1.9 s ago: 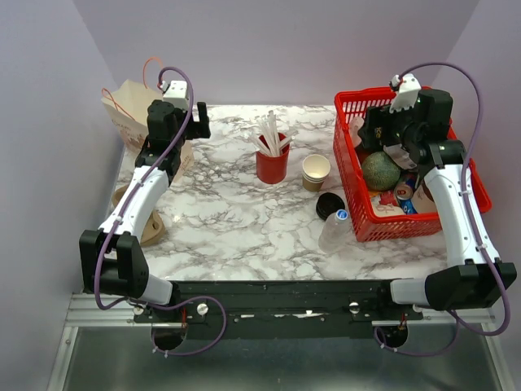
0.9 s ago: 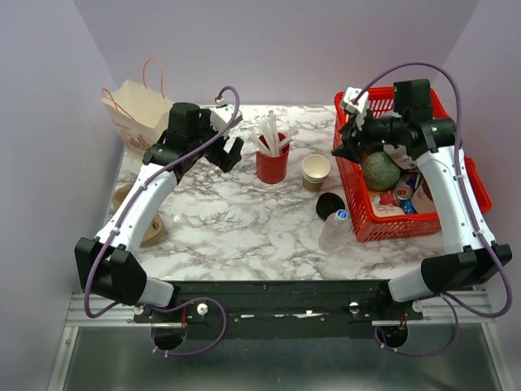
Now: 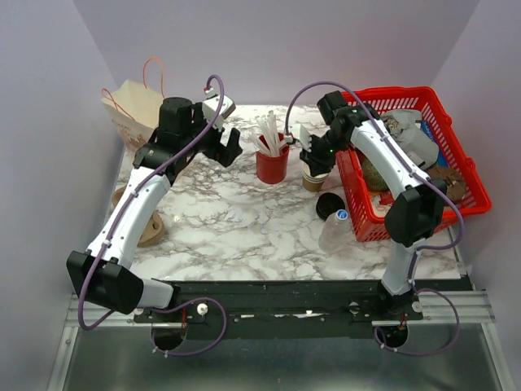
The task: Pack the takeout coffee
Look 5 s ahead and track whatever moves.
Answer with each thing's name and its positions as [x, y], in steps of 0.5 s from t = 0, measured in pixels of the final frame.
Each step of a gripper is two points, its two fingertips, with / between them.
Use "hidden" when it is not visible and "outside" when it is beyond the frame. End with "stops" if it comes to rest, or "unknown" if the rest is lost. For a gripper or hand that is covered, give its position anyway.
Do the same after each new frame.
brown paper coffee cup: [316, 171] [316, 171] [316, 171] [316, 171] [317, 168] [318, 164] [319, 157] [314, 156] [283, 178] [257, 210] [251, 219]
stack of brown paper cups: [315, 174] [315, 174] [315, 174] [315, 174] [316, 171] [317, 167] [317, 161] [317, 162] hidden [317, 162] [317, 162]
robot's left gripper: [220, 132]/[242, 150] [215, 136]/[237, 152] [214, 136]/[237, 152] [214, 135]/[237, 151] [215, 136]/[237, 152] [217, 152]/[237, 168] [219, 152]/[239, 169] [220, 151]/[240, 168] [191, 125]/[218, 132] [171, 124]/[201, 127] [170, 133]/[200, 135]
robot's right gripper: [311, 176]/[312, 169] [315, 181]/[316, 175] [315, 181]/[316, 176] [315, 179]/[315, 178] [315, 176]/[315, 176] [318, 167]/[318, 167] [318, 161]/[318, 161] [321, 150]/[321, 150] [292, 180]/[292, 180] [265, 220]/[265, 220] [255, 225]/[255, 225]

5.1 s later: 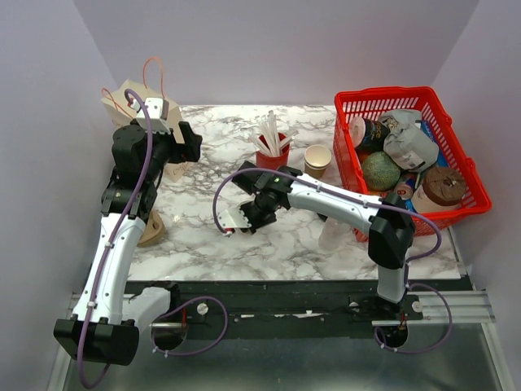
robot's left gripper: [170, 134]/[200, 136] [171, 134]/[201, 136] [182, 134]/[210, 143] [182, 154]/[208, 167] [197, 150]/[218, 161] [203, 148]/[223, 160] [205, 154]/[225, 167] [203, 160]/[224, 174] [202, 170]/[223, 184] stops
robot's right gripper: [255, 226]/[255, 226] [259, 230]/[255, 225] [271, 171]/[271, 161] [305, 138]/[311, 131] [306, 136]/[312, 128] [309, 150]/[313, 142] [309, 190]/[309, 184] [307, 188]/[309, 181] [315, 216]/[318, 211] [317, 216]/[323, 208] [319, 216]/[323, 209]

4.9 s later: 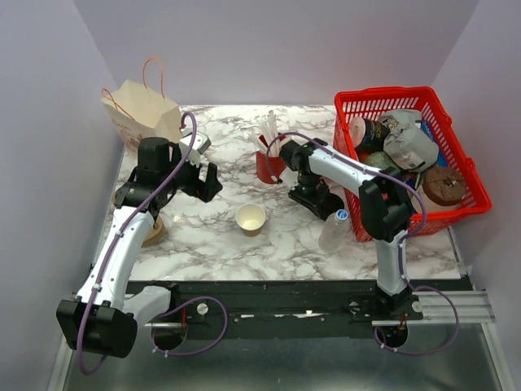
black plastic cup lid: [330, 205] [327, 202] [324, 197] [310, 186] [293, 173] [288, 169] [287, 167] [285, 166] [282, 166] [259, 197] [250, 211]
robot's left gripper: [200, 172]/[222, 186] [200, 171]/[222, 185] [201, 171]/[223, 185] [228, 164]/[240, 194] [270, 165]/[266, 193] [288, 167]/[281, 186] [290, 176]/[285, 183] [288, 177]/[285, 181] [276, 166]/[277, 172] [246, 200]/[249, 204] [243, 207]/[246, 208]
robot's right gripper: [319, 216]/[324, 209] [321, 212]/[322, 211] [325, 203]/[325, 202] [307, 198]/[307, 197] [293, 183]/[292, 182] [291, 185]/[291, 184] [290, 186]/[290, 185] [292, 186]/[289, 174] [310, 164]/[318, 144] [279, 171]/[287, 152] [278, 192]/[285, 176]

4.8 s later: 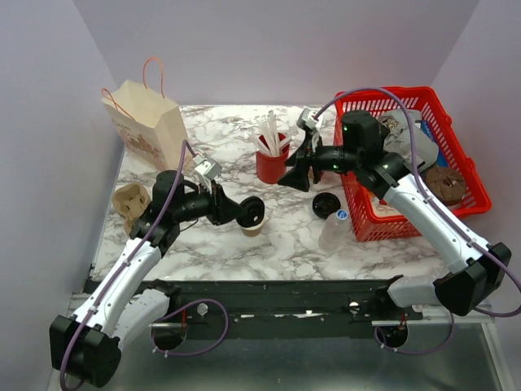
robot's left gripper: [244, 208]/[247, 210] [243, 205]/[245, 205] [240, 207]/[243, 206] [237, 206]/[240, 205] [235, 208]/[240, 206] [233, 208]/[239, 207] [234, 210]/[240, 208] [237, 208]/[243, 206] [240, 209]/[247, 207] stops
robot's right gripper: [278, 181]/[285, 164] [273, 194]/[281, 179] [267, 199]/[277, 187] [262, 202]/[272, 192] [260, 203]/[270, 193] [258, 204]/[269, 195] [257, 205]/[268, 196] stops

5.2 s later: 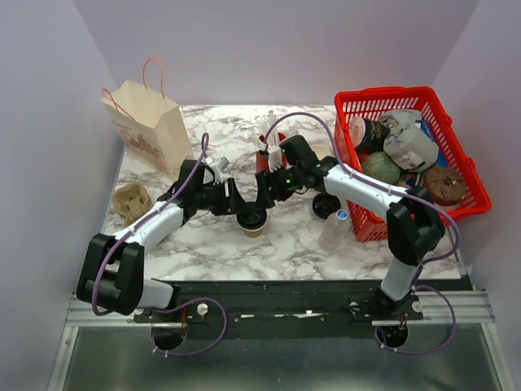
robot's right gripper: [255, 208]/[268, 200] [258, 212]/[270, 204] [257, 213]/[269, 205] [261, 207]/[271, 201] [264, 215]/[274, 210] [265, 216]/[274, 211] [266, 218]/[274, 213] [264, 219]/[272, 216] [264, 220]/[272, 217] [264, 219]/[271, 213] [266, 216]/[270, 195]

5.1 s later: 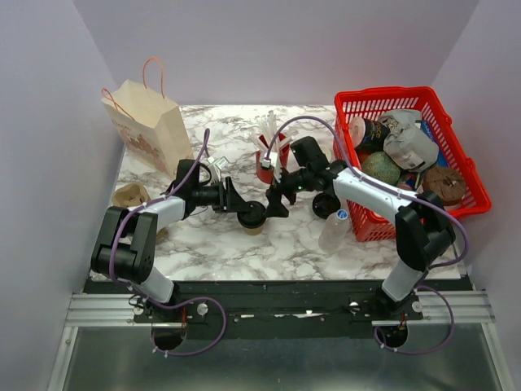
brown paper coffee cup: [252, 219] [252, 219] [252, 219] [250, 218] [257, 221] [260, 220] [262, 218] [261, 215] stops
black plastic cup lid: [252, 214] [251, 214] [251, 214] [249, 214] [256, 216] [260, 214] [262, 212] stops
robot's left gripper: [245, 209]/[251, 208] [245, 209]/[251, 209] [245, 209]/[251, 209] [245, 208]/[251, 207] [240, 209]/[253, 209] [236, 198]/[250, 203] [233, 204]/[248, 208] [243, 204]/[257, 204] [245, 202]/[259, 201] [245, 201]/[260, 202] [246, 197]/[260, 199]
robot's right gripper: [264, 214]/[268, 193] [254, 221]/[254, 197] [251, 223]/[251, 201] [247, 222]/[247, 199] [256, 224]/[256, 199] [258, 222]/[258, 196] [260, 222]/[262, 198] [258, 220]/[259, 195] [258, 215]/[264, 191] [256, 209]/[263, 185] [268, 220]/[269, 197]

